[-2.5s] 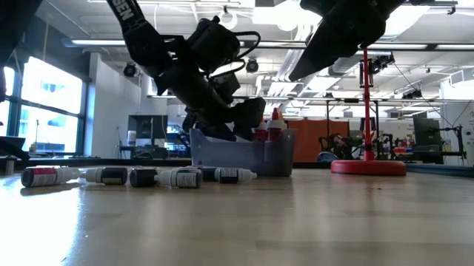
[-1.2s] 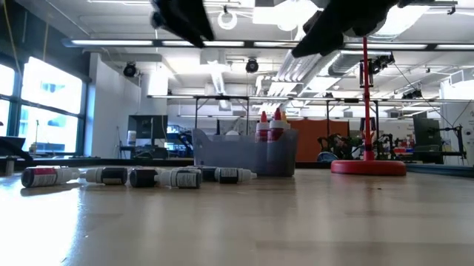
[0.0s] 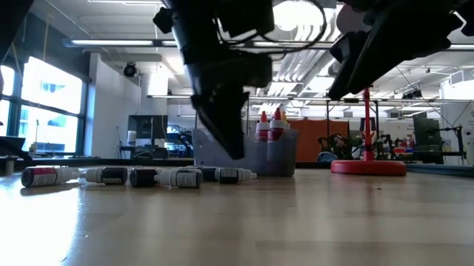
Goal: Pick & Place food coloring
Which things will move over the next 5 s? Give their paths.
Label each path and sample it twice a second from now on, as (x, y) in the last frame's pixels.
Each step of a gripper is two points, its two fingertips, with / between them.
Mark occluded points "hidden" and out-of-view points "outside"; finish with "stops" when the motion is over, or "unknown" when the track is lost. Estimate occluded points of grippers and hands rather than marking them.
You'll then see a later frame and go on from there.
dark food coloring bottle: (236, 175) (237, 175) (245, 140) (252, 104) (225, 55) (224, 73) (232, 124) (231, 150) (233, 153) (230, 156) hidden
translucent gray plastic bin: (245, 152) (245, 152) (245, 152) (245, 152) (245, 152) (245, 152) (245, 152) (244, 152) (242, 152) (242, 152) (236, 152)
robot's left gripper: (238, 158)/(243, 157) (240, 182)/(245, 185) (240, 184)/(242, 185) (262, 120)/(264, 120) (221, 19)/(223, 20) (244, 82)/(248, 81) (237, 129)/(241, 129) (232, 150)/(239, 149) (236, 145)/(243, 145) (231, 154)/(238, 153) (228, 160)/(239, 159)
robot's right gripper: (350, 91)/(331, 97) (349, 92)/(331, 97) (350, 92)/(331, 97) (350, 91)/(332, 97) (354, 89)/(336, 91) (348, 83)/(331, 85) stops

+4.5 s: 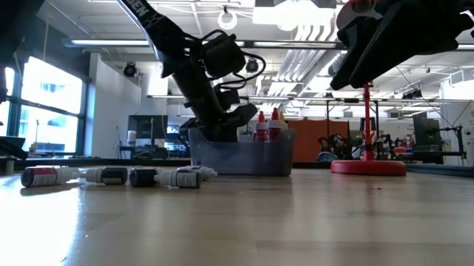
pink-labeled food coloring bottle: (50, 176) (50, 176) (50, 176) (50, 176) (50, 176) (50, 176) (50, 176) (73, 180) (144, 185) (158, 199) (167, 215)
dark food coloring bottle: (104, 176) (104, 176) (104, 176) (104, 176) (104, 176) (104, 176) (104, 176) (104, 176) (81, 175) (127, 175) (126, 177)
red-labeled dark food coloring bottle: (147, 177) (147, 177) (147, 177) (147, 177) (147, 177) (147, 177) (147, 177) (147, 177) (148, 177) (164, 177) (163, 178)
dark food coloring bottle: (179, 178) (179, 178) (179, 178) (179, 178) (179, 178) (179, 178) (179, 178) (179, 178) (179, 178) (187, 177) (192, 178)
dark food coloring bottle: hidden hidden hidden hidden hidden hidden hidden hidden (127, 175) (143, 177) (138, 177)
robot's left gripper: (231, 154)/(238, 153) (228, 160)/(239, 159) (215, 125)/(225, 125) (151, 79)/(153, 77) (31, 134)/(19, 143) (55, 122)/(51, 126) (58, 162)/(60, 160) (40, 177)/(41, 179) (67, 181)/(67, 183) (116, 168)/(121, 163) (149, 130)/(152, 123)
robot's right gripper: (352, 84)/(333, 86) (351, 84)/(333, 85) (354, 84)/(334, 86) (356, 84)/(335, 86) (347, 72)/(328, 77) (349, 73)/(329, 78) (353, 79)/(332, 82) (352, 78)/(331, 82) (353, 76)/(332, 80) (320, 80)/(285, 85) (196, 96)/(154, 112)

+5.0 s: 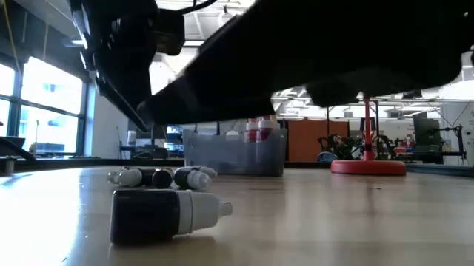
pink-labeled food coloring bottle: (167, 215) (167, 215) (180, 187) (197, 169) (216, 156) (236, 144) hidden hidden hidden hidden hidden
dark food coloring bottle: (141, 172) (141, 172) (141, 172) (141, 172) (141, 172) (141, 172) (141, 172) (141, 172) (141, 172) (141, 172) (158, 150)
robot's left gripper: (149, 130)/(152, 123) (181, 87)/(186, 73) (197, 51)/(202, 39) (182, 19)/(188, 19) (179, 33)/(186, 35) (177, 46)/(185, 48) (161, 50)/(167, 53) (125, 75)/(129, 77) (142, 149)/(130, 149) (142, 170)/(127, 172) (135, 178)/(125, 180)
robot's right gripper: (196, 96)/(154, 112) (162, 257)/(141, 216) (158, 235)/(151, 224) (194, 78)/(194, 77) (220, 125)/(222, 123) (224, 144)/(226, 141) (218, 128)/(219, 124) (235, 67)/(232, 65) (290, 25)/(283, 28) (293, 32)/(286, 34) (296, 34)/(288, 36)

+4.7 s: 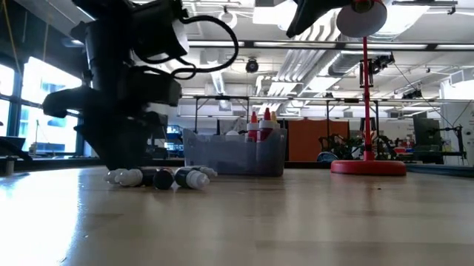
dark food coloring bottle: (141, 172) (169, 135) (196, 109) (211, 123) (209, 144) (207, 149) hidden hidden hidden hidden hidden
robot's left gripper: (137, 178)/(121, 180) (134, 175)/(127, 176) (208, 97)/(206, 97) (205, 134)/(204, 134) (206, 160)/(205, 162) (206, 161)/(205, 164) (186, 108)/(183, 103) (151, 90)/(145, 81) (126, 145)/(125, 146) (136, 165)/(139, 165) (137, 165)/(141, 166)
robot's right gripper: (295, 33)/(287, 35) (297, 36)/(289, 37) (297, 39)/(290, 40) (311, 50)/(304, 50) (310, 50)/(303, 50) (309, 50)/(303, 50) (309, 50)/(303, 50) (309, 50)/(303, 50) (305, 47)/(300, 48) stops

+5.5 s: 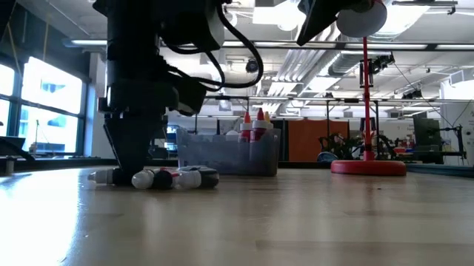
dark food coloring bottle: (113, 177) (113, 177) (132, 147) (195, 123) (208, 135) (208, 145) (207, 150) hidden hidden hidden hidden
robot's left gripper: (124, 188)/(126, 192) (127, 184)/(126, 187) (147, 153)/(146, 154) (214, 116)/(216, 118) (217, 138)/(220, 138) (214, 161)/(216, 162) (213, 157)/(218, 159) (201, 122)/(205, 117) (168, 80)/(166, 75) (154, 86)/(150, 77) (154, 108)/(154, 101)
robot's right gripper: (305, 39)/(298, 43) (302, 37)/(295, 42) (299, 35)/(292, 40) (303, 38)/(297, 43) (314, 46)/(306, 50) (320, 49)/(311, 53) (320, 49)/(311, 53) (319, 49)/(311, 52) (278, 34)/(273, 41) (226, 119)/(214, 119) (202, 146)/(187, 139)

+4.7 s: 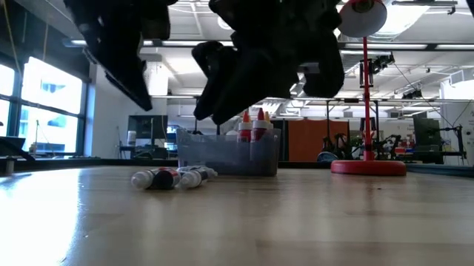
dark food coloring bottle: (198, 174) (198, 174) (198, 174) (198, 174) (198, 174) (198, 174) (197, 174) (201, 173) (214, 172) (226, 171) (221, 171)
dark food coloring bottle: (147, 178) (147, 178) (147, 178) (147, 178) (147, 178) (146, 178) (144, 179) (136, 179) (119, 178) (103, 177) (103, 177)
red food coloring bottle: (164, 175) (164, 175) (164, 175) (164, 175) (164, 175) (164, 175) (163, 176) (158, 176) (145, 175) (132, 175) (118, 177)
robot's right gripper: (212, 119)/(196, 115) (196, 144)/(182, 139) (189, 151)/(177, 146) (189, 150)/(176, 146) (198, 165)/(185, 159) (203, 169)/(189, 163) (214, 191)/(198, 184) (205, 187)/(191, 179) (198, 174)/(192, 169) (212, 122)/(211, 121) (207, 160)/(201, 155)

